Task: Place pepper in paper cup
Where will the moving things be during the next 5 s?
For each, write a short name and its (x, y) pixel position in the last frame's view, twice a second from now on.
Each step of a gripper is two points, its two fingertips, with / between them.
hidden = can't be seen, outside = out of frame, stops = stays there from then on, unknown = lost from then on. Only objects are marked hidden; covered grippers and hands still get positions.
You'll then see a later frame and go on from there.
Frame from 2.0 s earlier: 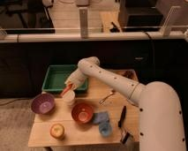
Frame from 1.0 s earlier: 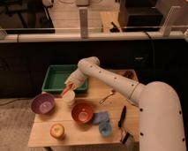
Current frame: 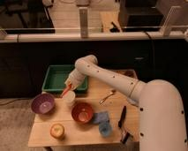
red chili pepper: (66, 90) (66, 88) (66, 88) (66, 89) (68, 91) (69, 91) (68, 92) (69, 93) (69, 93) (68, 94) (69, 95)
robot's right gripper: (68, 87)/(66, 86) (67, 84)/(65, 83) (67, 84)/(65, 83) (68, 85)/(66, 84) (69, 86)/(67, 85) (70, 86)/(68, 85) (73, 89)/(64, 84) (77, 90)/(60, 81) (77, 90)/(60, 81) (77, 90)/(59, 81) (75, 90)/(57, 82)

